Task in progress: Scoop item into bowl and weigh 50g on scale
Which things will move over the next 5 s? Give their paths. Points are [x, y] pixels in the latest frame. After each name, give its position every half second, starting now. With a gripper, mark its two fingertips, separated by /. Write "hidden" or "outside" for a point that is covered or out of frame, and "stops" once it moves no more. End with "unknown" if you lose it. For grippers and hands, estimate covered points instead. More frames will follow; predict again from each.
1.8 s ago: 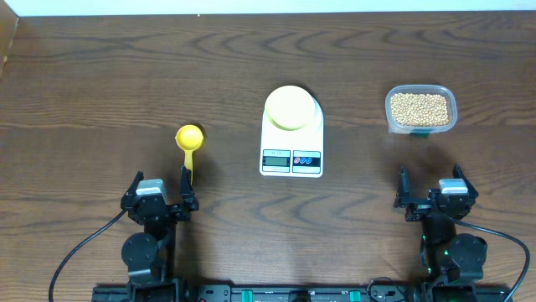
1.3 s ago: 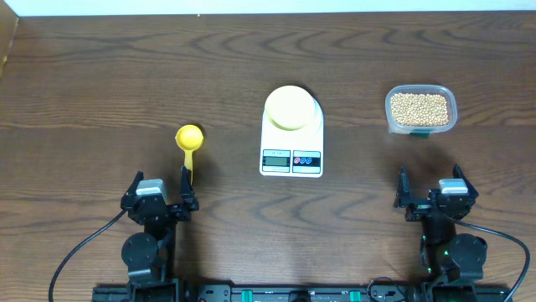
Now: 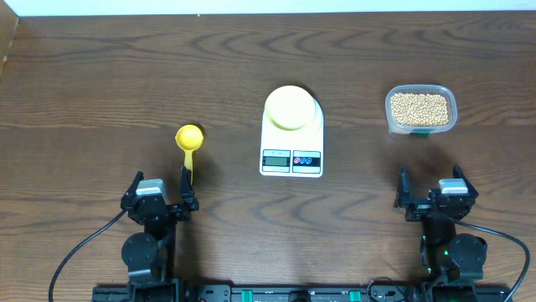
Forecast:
robot's left gripper: [144, 173]/[184, 169] [144, 173]/[184, 169] [144, 173]/[184, 169] [145, 174]/[185, 170] [144, 163]/[183, 159] [143, 154]/[182, 149] [142, 141]/[181, 135] [135, 136]/[172, 128] [137, 133]/[173, 126] [144, 135]/[178, 130] [153, 137]/[186, 134]

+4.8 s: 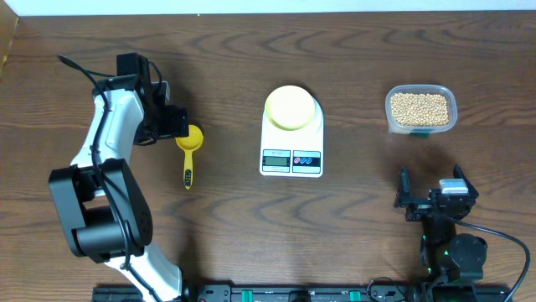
yellow measuring scoop: [189, 150] [189, 150] [188, 149] [188, 149] [188, 149] [188, 148] [186, 148] [183, 149] [183, 149] [182, 149] [173, 137]
robot's left gripper: [152, 136]/[185, 132] [154, 137]/[186, 133] [159, 146]/[190, 142] [159, 146]/[190, 142] [159, 146]/[190, 142] [163, 145]/[186, 143] [169, 145]/[179, 144] [174, 143]/[175, 143] [174, 143]/[175, 143] [172, 141]/[173, 141] [161, 128]/[162, 127]

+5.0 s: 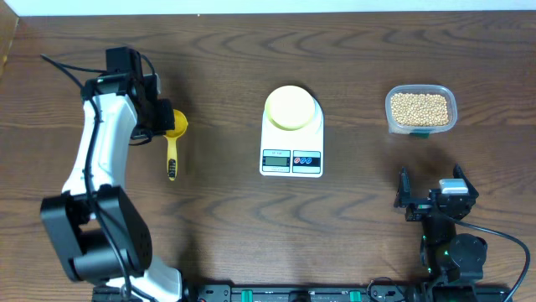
yellow measuring scoop: [173, 137] [170, 136] [175, 136] [180, 137] [183, 137] [184, 136] [184, 138] [185, 137] [186, 135] stops
robot's left gripper: [161, 128]/[162, 127] [156, 129]/[158, 128] [159, 131]/[161, 130] [161, 131]/[163, 131] [170, 130]/[171, 130] [170, 130]/[171, 130] [170, 133]/[171, 133] [170, 133]/[171, 133] [170, 135]/[171, 134] stops

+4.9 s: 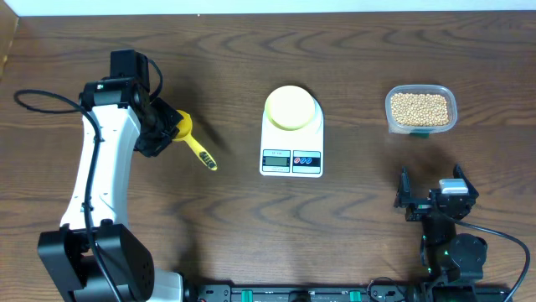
yellow measuring scoop: [188, 134] [196, 134] [205, 133] [214, 133] [228, 133] [241, 136] [247, 136] stops
robot's left gripper: [170, 138]/[171, 137] [177, 139]/[178, 137] [178, 139]/[179, 137] [197, 139]/[198, 138] [211, 141]/[212, 139] [224, 144]/[225, 142] [230, 145]/[230, 144] stops

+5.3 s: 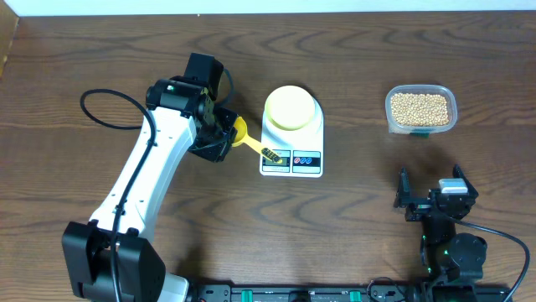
yellow measuring scoop: [247, 136] [247, 133] [248, 129] [249, 131] [252, 133] [253, 126] [254, 119] [255, 115] [255, 114] [257, 115] [261, 117]
robot's left gripper: [229, 146]/[230, 144] [230, 146]/[230, 144] [232, 140]/[233, 139] [233, 143]/[234, 141] [237, 145]/[238, 143] [238, 145]/[238, 143] [244, 133]/[244, 131] [246, 132]/[245, 130] [246, 132]/[246, 130] [251, 134]/[250, 132] [252, 135]/[252, 133]
robot's right gripper: [403, 168]/[451, 167] [403, 165]/[453, 163] [419, 157]/[462, 164] [410, 130]/[454, 135] [357, 106]/[383, 104] [343, 85]/[359, 95] [293, 92]/[309, 100] [279, 96]/[292, 105] [270, 100]/[280, 107] [273, 101]/[280, 106] [277, 103]/[279, 105]

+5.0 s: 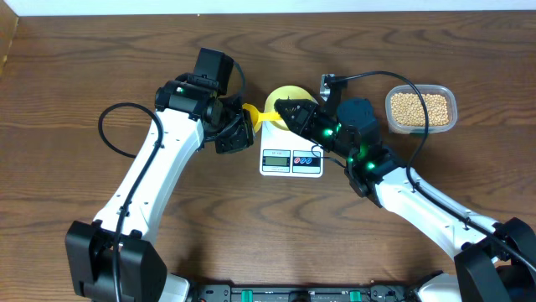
yellow measuring scoop: [261, 117] [261, 117] [263, 119] [282, 106] [304, 109] [325, 118] [350, 121] [375, 124] [386, 126] stops
robot's left gripper: [252, 135]/[252, 133] [252, 135]/[252, 133] [255, 152]/[250, 117] [245, 140]/[254, 103] [231, 133]/[260, 112] [211, 132]/[245, 117] [208, 134]/[243, 122] [233, 141]/[269, 145] [237, 147]/[274, 155] [242, 152]/[279, 155] [253, 155]/[289, 161]
robot's right gripper: [277, 103]/[279, 105] [278, 104]/[278, 104] [278, 105]/[278, 105] [301, 91]/[301, 91] [319, 89]/[319, 89] [343, 103]/[343, 103] [381, 110]/[381, 110] [392, 113]/[392, 113] stops

